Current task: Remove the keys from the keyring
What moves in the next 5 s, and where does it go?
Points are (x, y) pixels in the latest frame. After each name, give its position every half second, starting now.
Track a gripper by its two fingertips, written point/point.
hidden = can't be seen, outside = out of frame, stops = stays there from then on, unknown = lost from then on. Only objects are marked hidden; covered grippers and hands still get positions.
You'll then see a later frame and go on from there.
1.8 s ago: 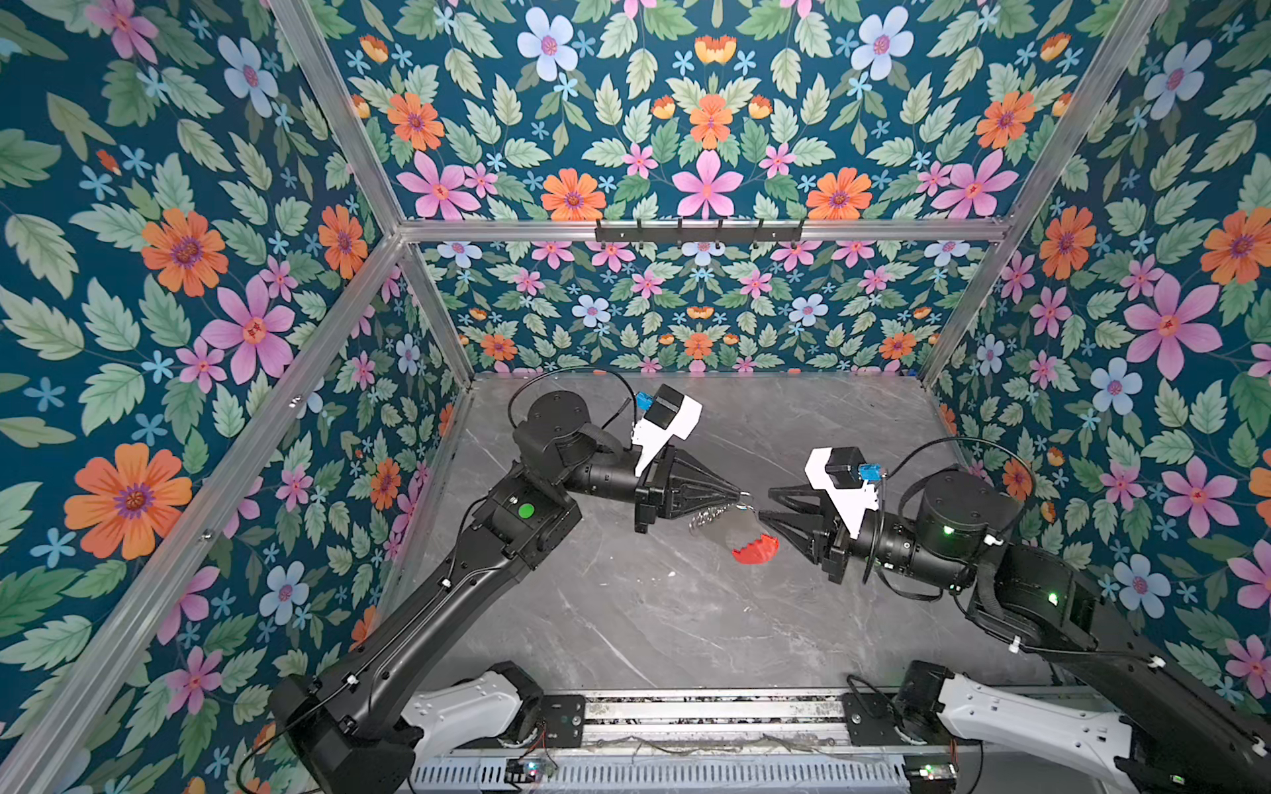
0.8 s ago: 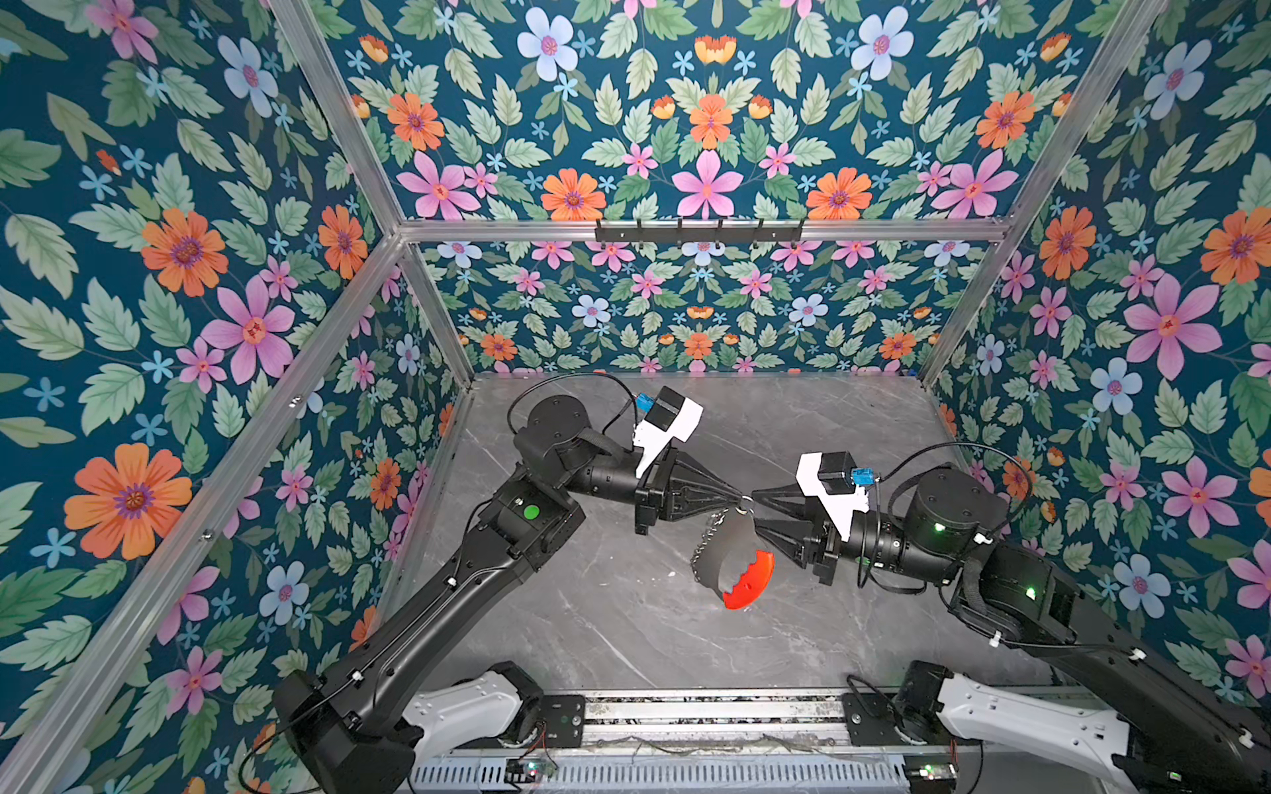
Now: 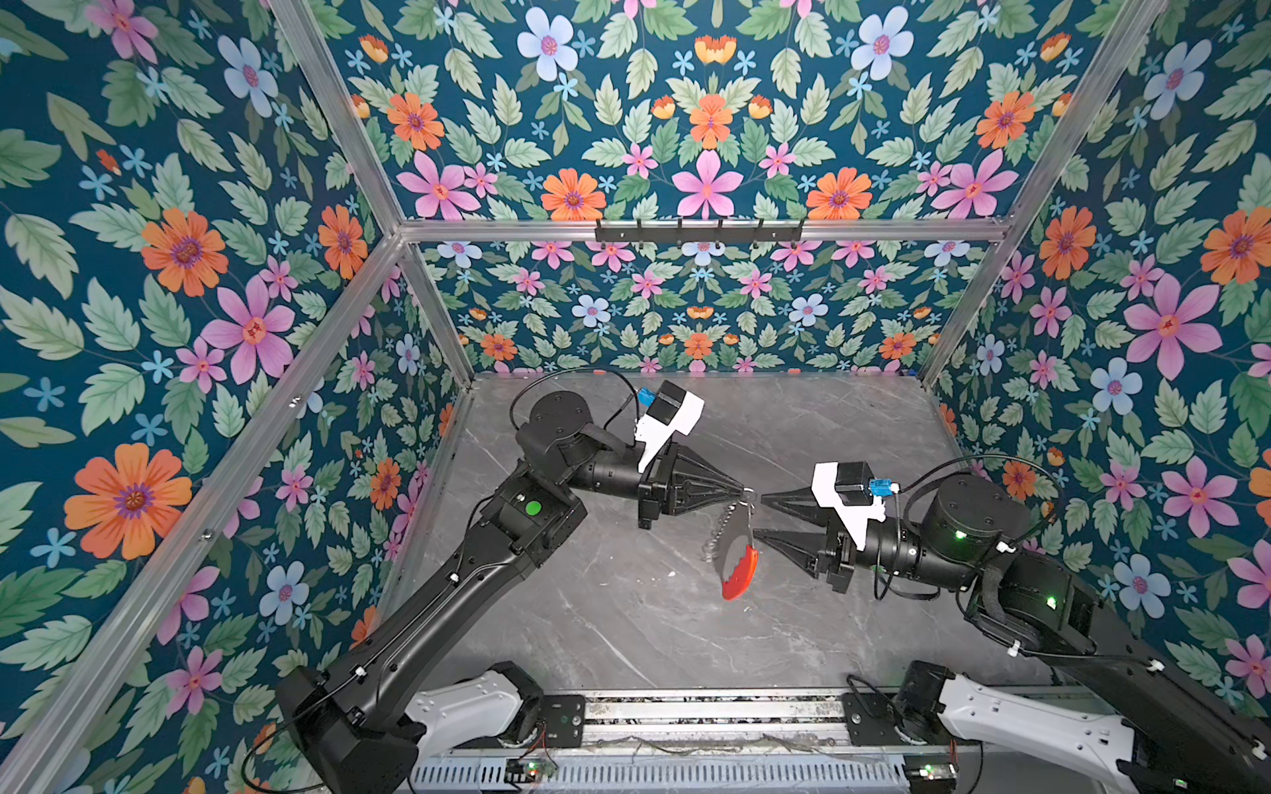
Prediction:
metal keyring holder with red handle: (735, 550) (739, 536) (737, 538) (735, 540) (733, 542) (731, 532) (729, 522) (730, 517) (731, 515) (734, 512) (738, 504)
robot's left gripper: (742, 488)/(742, 488) (743, 487)/(743, 487) (742, 487)/(742, 487) (741, 488)/(741, 488) (739, 485)/(739, 485) (736, 470)/(736, 470) (734, 468)/(734, 468) (735, 466)/(735, 466) (735, 467)/(735, 467) (730, 459)/(730, 459) (736, 448)/(736, 448)
robot's right gripper: (754, 531)/(761, 502) (747, 517)/(754, 495) (746, 503)/(749, 494) (750, 497)/(750, 496) (755, 494)/(755, 494) (755, 494)/(755, 494) (757, 486)/(758, 485) (760, 480)/(760, 480) (763, 480)/(763, 479) (760, 478)/(760, 478) (761, 469)/(761, 469)

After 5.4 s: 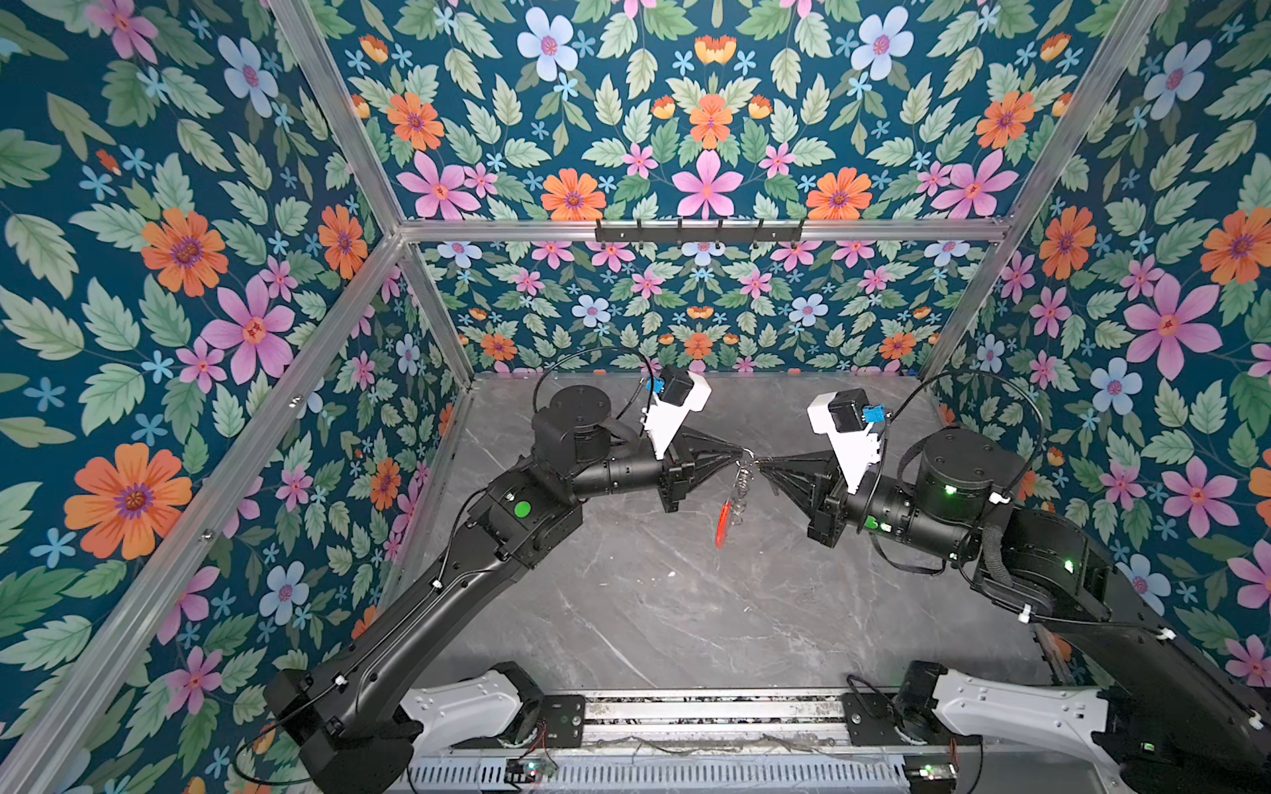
metal keyring holder with red handle: (733, 502) (740, 509) (748, 519) (750, 529) (738, 527) (719, 518) (713, 516) (721, 491) (713, 482) (709, 485) (718, 471)
robot's left gripper: (738, 449)/(738, 449) (745, 457)/(745, 457) (751, 474)/(751, 474) (754, 485)/(754, 485) (748, 506)/(748, 506) (738, 491)/(738, 491) (697, 450)/(713, 467) (656, 430)/(680, 444) (664, 429)/(689, 446) (689, 441)/(710, 459) (682, 444)/(710, 463)
robot's right gripper: (762, 466)/(763, 466) (765, 463)/(765, 462) (766, 468)/(766, 468) (758, 474)/(758, 473) (733, 462)/(733, 462) (725, 462)/(725, 461) (726, 453)/(726, 453) (719, 437)/(719, 437) (720, 432)/(721, 431) (727, 426)/(727, 426) (732, 421)/(733, 421)

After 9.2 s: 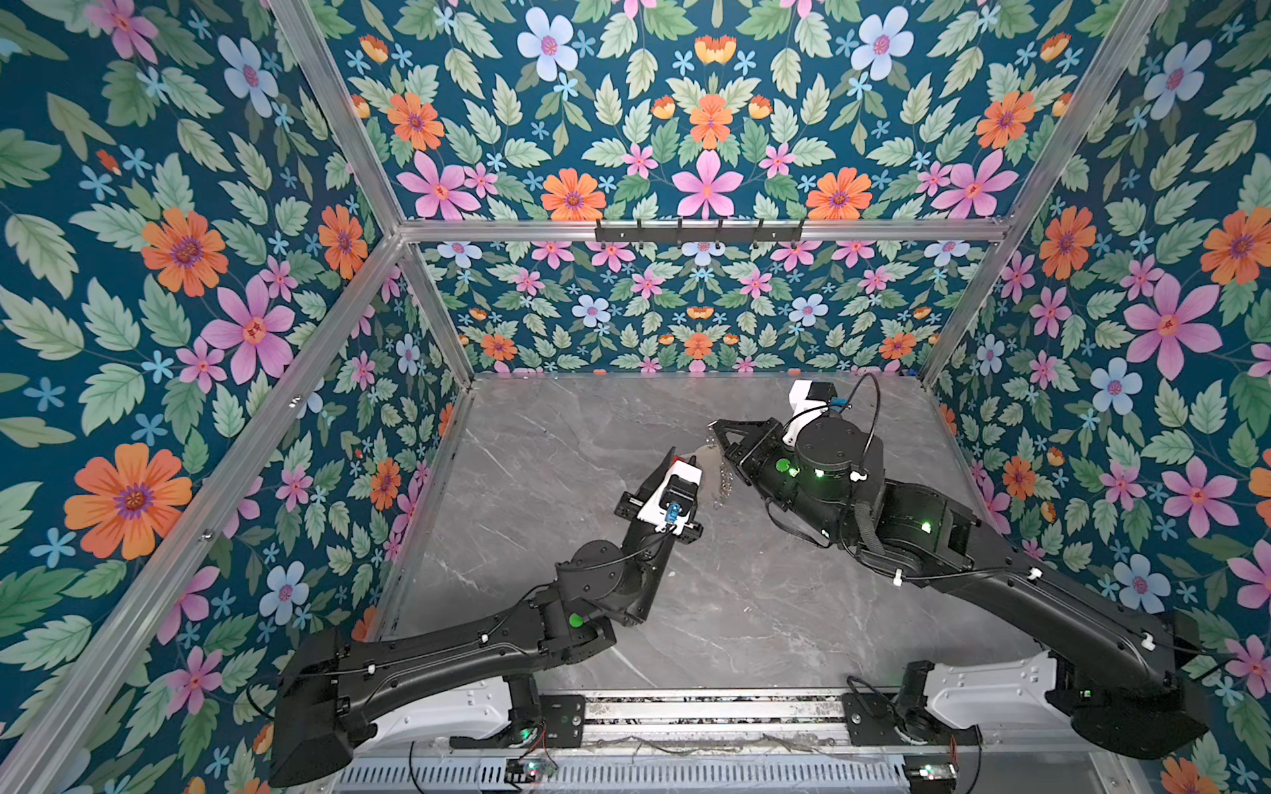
metal keyring holder with red handle: (701, 472) (698, 473) (696, 474) (693, 474) (690, 474) (687, 472) (680, 471) (671, 472) (665, 479) stops
robot's left gripper: (674, 449)/(690, 456) (701, 448)/(712, 454) (710, 452)/(717, 455) (690, 448)/(704, 454) (688, 446)/(708, 455) (686, 443)/(706, 451) (684, 440)/(696, 444) (672, 438)/(688, 444) (665, 438)/(682, 444) (661, 440)/(675, 444) (663, 442)/(669, 444)
robot's right gripper: (718, 425)/(719, 425) (722, 427)/(722, 427) (715, 431)/(715, 431) (710, 429)/(711, 430) (707, 427)/(707, 427) (700, 424)/(701, 424) (691, 419)/(691, 420) (683, 423)/(684, 423) (680, 427)/(680, 428) (672, 435)/(672, 435) (668, 437)/(669, 437)

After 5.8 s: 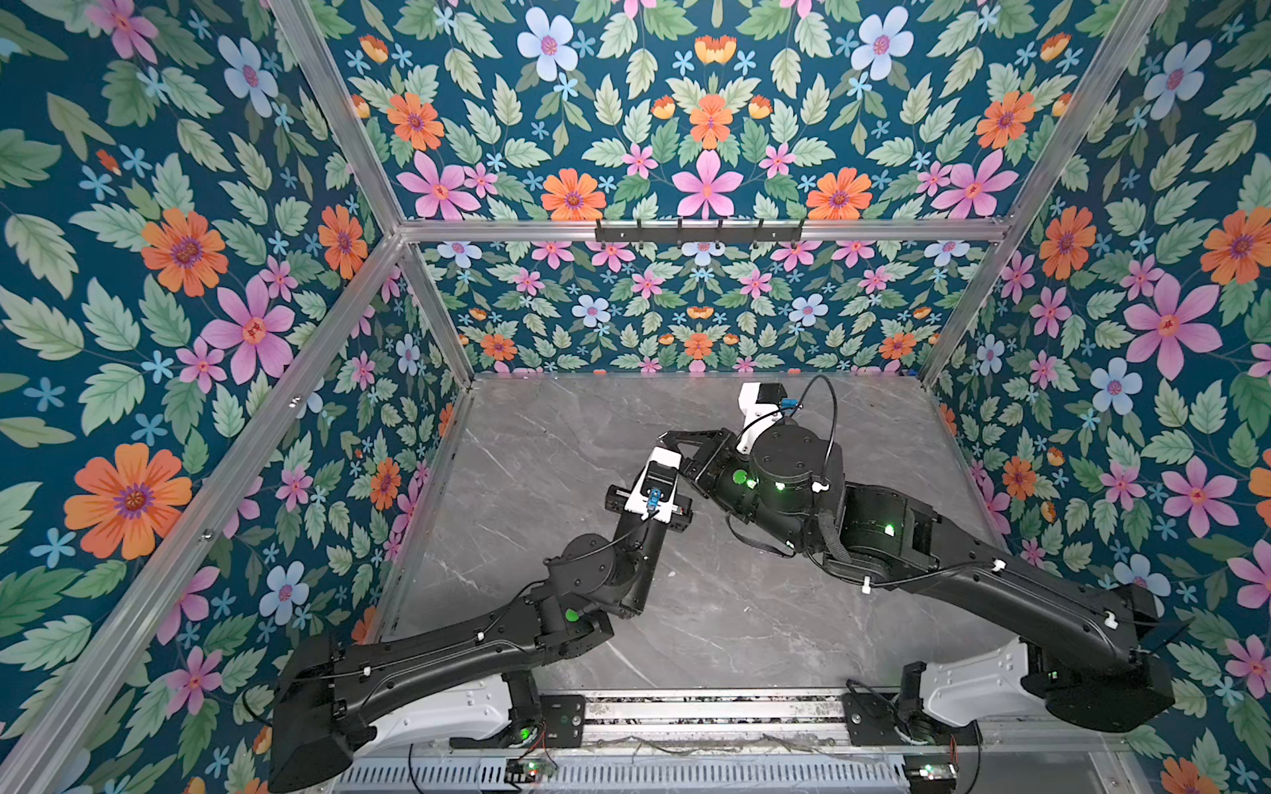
metal keyring holder with red handle: (655, 482) (665, 490) (681, 498) (689, 506) (699, 516) (708, 523) (715, 532) (715, 541) (712, 558) (708, 572) (705, 579)
robot's left gripper: (669, 442)/(672, 443) (680, 449)/(683, 451) (702, 466)/(704, 467) (712, 469)/(714, 471) (733, 479)/(735, 481) (744, 489)/(745, 492) (752, 500)/(753, 503) (761, 499)/(763, 501) (764, 524)/(765, 527) (767, 543)/(767, 546) (761, 550)/(762, 553)
robot's right gripper: (669, 437)/(669, 438) (681, 437)/(682, 437) (705, 443)/(705, 443) (729, 448)/(729, 448) (743, 456)/(743, 456) (757, 467)/(757, 467) (764, 480)/(767, 481) (794, 493)/(803, 490) (786, 525)/(793, 505) (781, 530)/(787, 508) (774, 522)/(772, 506)

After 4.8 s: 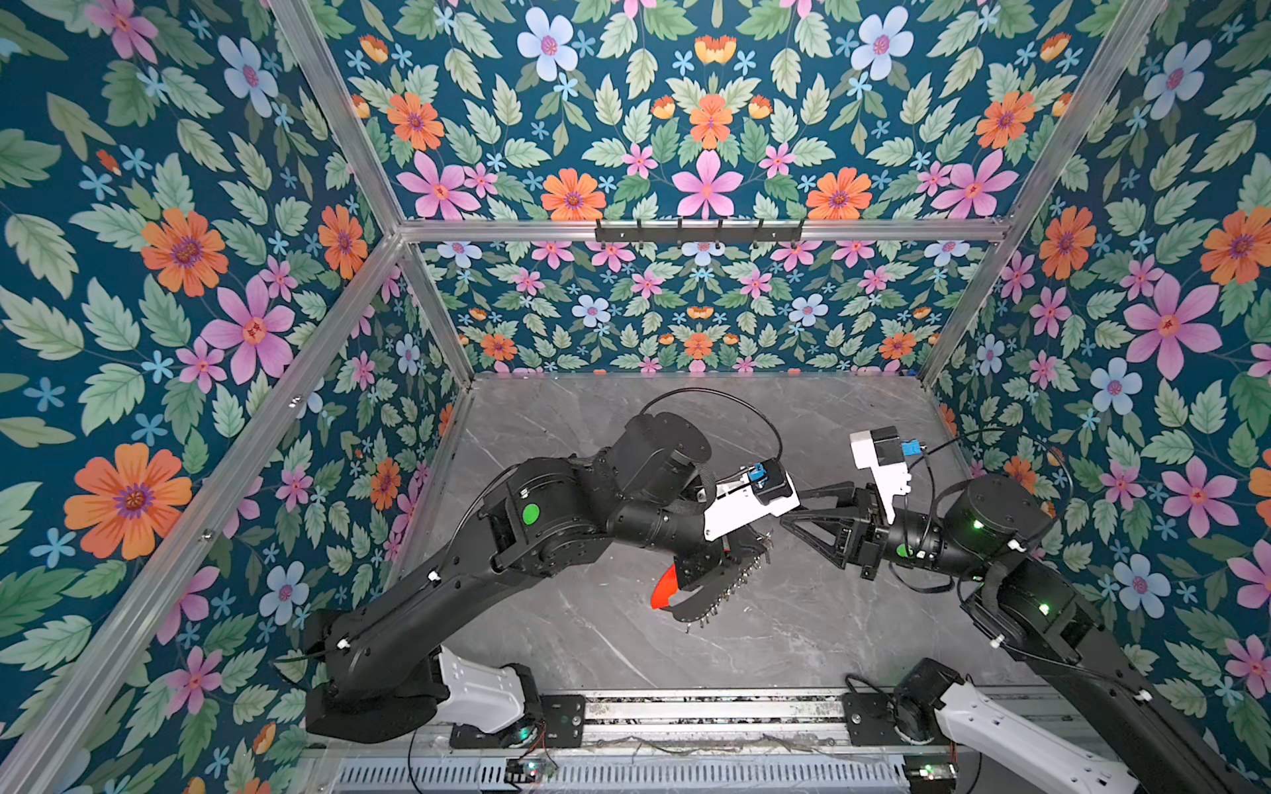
robot's right gripper: (782, 517)/(783, 501) (771, 530)/(768, 515) (768, 530)/(763, 515) (767, 529)/(766, 525) (771, 526)/(771, 526) (768, 524)/(768, 518) (775, 519)/(773, 509) (767, 520)/(764, 510) (760, 525)/(758, 517) stops

